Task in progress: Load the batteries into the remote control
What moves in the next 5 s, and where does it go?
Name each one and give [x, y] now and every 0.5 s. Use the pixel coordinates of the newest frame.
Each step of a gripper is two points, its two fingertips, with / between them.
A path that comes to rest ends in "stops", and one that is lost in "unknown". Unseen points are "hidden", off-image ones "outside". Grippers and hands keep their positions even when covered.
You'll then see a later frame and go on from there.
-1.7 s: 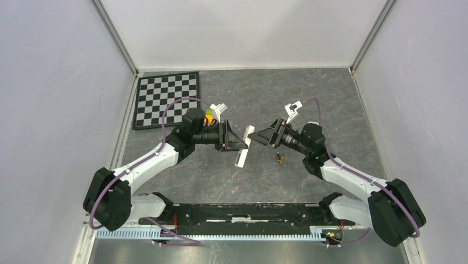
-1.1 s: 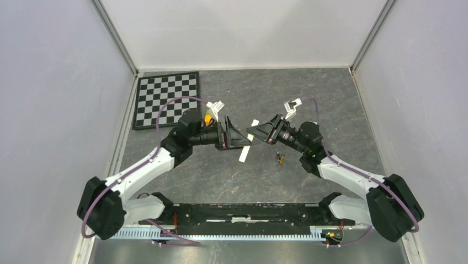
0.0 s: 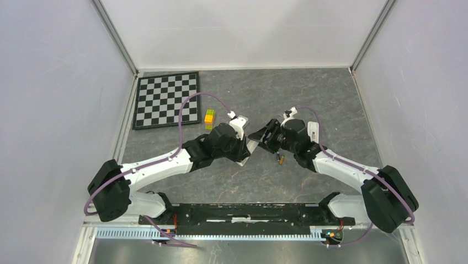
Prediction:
white remote control: [249, 149] [250, 158] [251, 165] [250, 167] [248, 161] [249, 140] [249, 126] [249, 124] [249, 126] [247, 131] [243, 129]
white battery cover: hidden [263, 153] [263, 157] [263, 159] [261, 155] [263, 141] [263, 132] [262, 132] [262, 135] [261, 140] [261, 140]
robot's left gripper: [247, 152]/[249, 153] [247, 160]/[248, 161] [247, 168]/[248, 170] [245, 170]/[246, 171] [242, 161]/[248, 176] [232, 137]/[248, 142] [246, 128]/[258, 129] [253, 122]/[256, 122] [253, 123]/[255, 123] [248, 128]/[250, 128] [244, 125]/[246, 125]
robot's right gripper: [249, 136]/[256, 142] [258, 139]/[265, 131] [258, 164]/[256, 148] [255, 165]/[254, 160] [253, 164]/[252, 160] [251, 139]/[252, 136] [257, 127]/[256, 126] [255, 126]/[255, 126] [256, 129]/[255, 129] [255, 136]/[255, 136] [256, 136]/[255, 136]

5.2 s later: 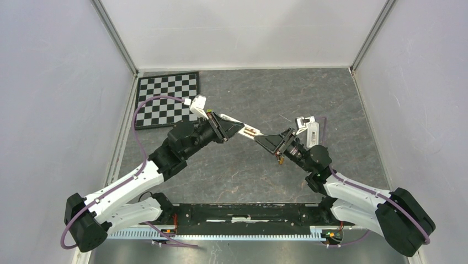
white remote control: [241, 127] [233, 129] [221, 134] [225, 140] [231, 145] [240, 154] [243, 149] [244, 141] [238, 140] [222, 141] [218, 140]
white battery cover: [261, 139] [260, 144] [258, 157] [259, 168] [259, 169] hidden [259, 169] stops
robot's left gripper: [240, 124]/[243, 123] [235, 126]/[237, 126] [221, 131]/[225, 131] [227, 138]/[230, 139] [233, 143]/[236, 144] [244, 155]/[246, 157] [247, 143]/[251, 148] [248, 133]/[252, 136] [236, 131]/[239, 132] [217, 133]/[220, 133] [216, 132]/[220, 132]
robot's right gripper: [255, 137]/[255, 138] [255, 139]/[255, 139] [254, 155]/[254, 155] [252, 165]/[262, 167] [253, 160]/[264, 155] [246, 169]/[246, 157] [245, 160]/[245, 157] [246, 155]/[245, 152] [246, 150]/[251, 142] [274, 149]/[282, 148] [277, 153]/[281, 152]

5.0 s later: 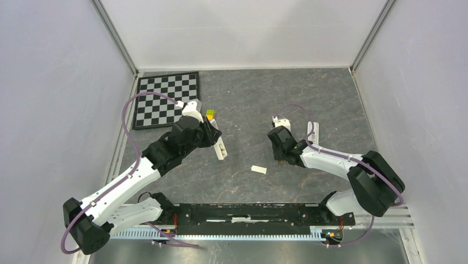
white remote control: [218, 140] [218, 140] [219, 141] [229, 141] [238, 140] [241, 137] [241, 136] [237, 134] [234, 132] [231, 129] [231, 127]
black and gold battery: hidden hidden hidden hidden [251, 140] [246, 146] [246, 146] [244, 143] [242, 140] [239, 138] [239, 136]
robot's left gripper: [216, 132]/[219, 132] [216, 133]/[219, 132] [218, 135]/[221, 134] [226, 134]/[229, 133] [240, 132]/[241, 132] [242, 130]/[243, 129] [243, 128]/[244, 128] [239, 126]/[240, 125] [236, 123]/[237, 122] [233, 120]/[234, 120] [232, 118]/[233, 118]
robot's right gripper: [277, 153]/[281, 152] [277, 153]/[278, 153] [275, 152]/[275, 152] [260, 134]/[260, 134] [251, 136]/[251, 136] [244, 141]/[244, 141] [244, 142]/[245, 141] [243, 144]/[245, 141] [241, 143]/[248, 134] [240, 137]/[248, 136] [240, 133]/[244, 133]

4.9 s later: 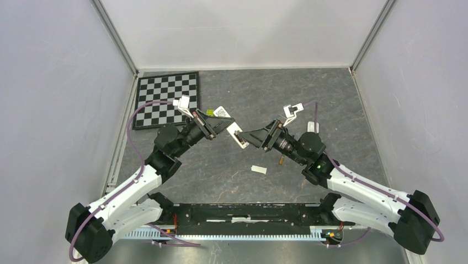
black and gold battery: [239, 136] [239, 136] [238, 134] [237, 134] [238, 135] [238, 138] [240, 143] [240, 144] stops
robot's left gripper: [233, 119]/[234, 118] [232, 118]/[233, 117] [232, 117]/[232, 116] [232, 116]/[232, 116] [232, 117]/[232, 116] [233, 121]/[234, 120] [236, 124]/[237, 124] stops

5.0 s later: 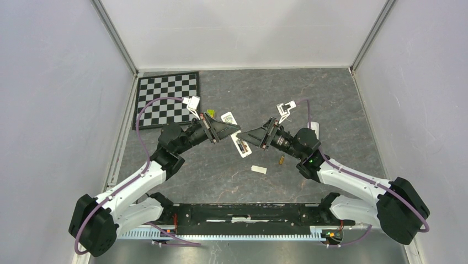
robot's right gripper: [237, 135]/[240, 135] [236, 137]/[239, 137] [236, 138]/[238, 138] [237, 139]/[239, 139] [238, 139]/[239, 138] [238, 140]/[239, 139] [238, 144]/[240, 142] [241, 142]/[242, 140] [239, 141]/[240, 140] [238, 146]/[239, 144] [238, 148]/[238, 146]

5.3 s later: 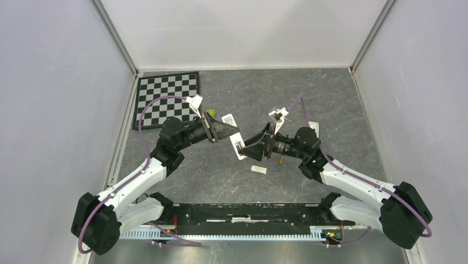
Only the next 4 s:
white remote control: [235, 137] [234, 137] [233, 139] [231, 142] [228, 145] [227, 146] [226, 147] stops
black and gold battery: [238, 148] [238, 148] [236, 151] [234, 154] [231, 156] [230, 157] [228, 159] stops
black and gold battery: [282, 160] [282, 160] [282, 160] [282, 160] [282, 160] hidden hidden hidden [272, 155]
robot's left gripper: [238, 129]/[239, 129] [238, 129]/[239, 129] [238, 131]/[239, 131] [233, 135]/[234, 136] [231, 137]/[232, 137] [230, 138]/[231, 139] [228, 140]/[230, 141] stops
robot's right gripper: [239, 150]/[242, 144] [240, 153]/[241, 150] [240, 154]/[245, 145] [259, 140]/[271, 136] [282, 155]/[289, 154] [281, 159]/[283, 158] [270, 154]/[270, 154] [269, 155]/[269, 154] [263, 147]/[268, 141]

